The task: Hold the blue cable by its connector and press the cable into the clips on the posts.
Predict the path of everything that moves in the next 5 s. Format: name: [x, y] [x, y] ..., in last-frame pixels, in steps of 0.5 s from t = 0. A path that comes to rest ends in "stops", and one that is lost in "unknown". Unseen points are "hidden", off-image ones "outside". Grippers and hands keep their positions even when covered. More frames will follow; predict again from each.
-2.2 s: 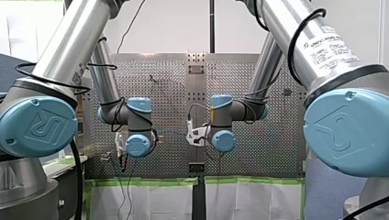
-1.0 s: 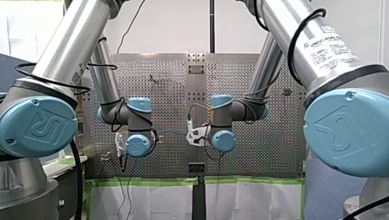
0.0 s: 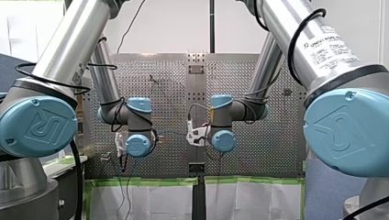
blue cable: [139, 169] [139, 169] [138, 169] [139, 170] [138, 171] [137, 175] [136, 176] [135, 170] [134, 163] [133, 157] [129, 153]
robot's left gripper: [153, 134] [153, 134] [153, 134] [153, 134] [153, 134] [148, 148] [146, 150] [148, 141] [151, 124] [152, 102] [147, 88]
robot's right gripper: [207, 130] [207, 130] [207, 130] [207, 137] [208, 143] [208, 143] [209, 144] [206, 134] [202, 112] [200, 107] [194, 99]

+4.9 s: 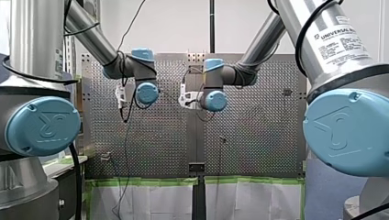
blue cable: [129, 153] [129, 151] [125, 149] stops
robot's left gripper: [148, 90] [147, 91] [142, 93] [140, 91] [140, 87] [141, 85] [143, 82] [143, 81] stops
robot's right gripper: [195, 101] [189, 94] [186, 90] [184, 88] [184, 87] [182, 84] [184, 80] [184, 80] [183, 78] [184, 78] [180, 79]

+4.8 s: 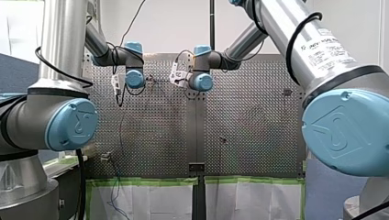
blue cable: [124, 147] [125, 148] [125, 149] [125, 150] [125, 150] [124, 150] [124, 150] [127, 150] [129, 150] [131, 150] [134, 149]
robot's left gripper: [141, 80] [142, 78] [141, 80] [140, 80] [141, 85] [139, 85] [135, 85] [140, 88] [141, 83] [141, 82] [145, 75]
robot's right gripper: [181, 81] [182, 79] [186, 78] [190, 79] [191, 81] stops

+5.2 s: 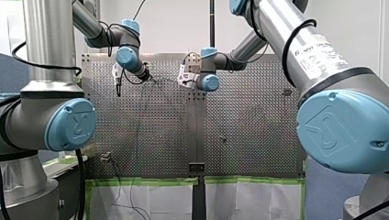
robot's left gripper: [147, 74] [148, 76] [148, 81] [147, 78] [148, 77] [149, 76] [155, 70] [161, 70] [168, 73] [161, 70] [165, 74]

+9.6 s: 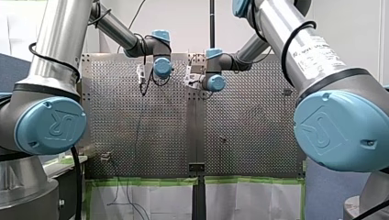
blue cable: [136, 148] [136, 147] [135, 144] [136, 140] [138, 136] [140, 134] [142, 132] [144, 131] [145, 130] stops
robot's left gripper: [164, 73] [164, 72] [172, 84] [182, 101] [188, 103] [195, 113] [200, 128] [203, 132] [204, 137] [208, 134] [210, 137]
robot's right gripper: [195, 83] [196, 84] [205, 98] [214, 108] [222, 111] [229, 118] [237, 129] [238, 138] [241, 137] [244, 139] [248, 140]

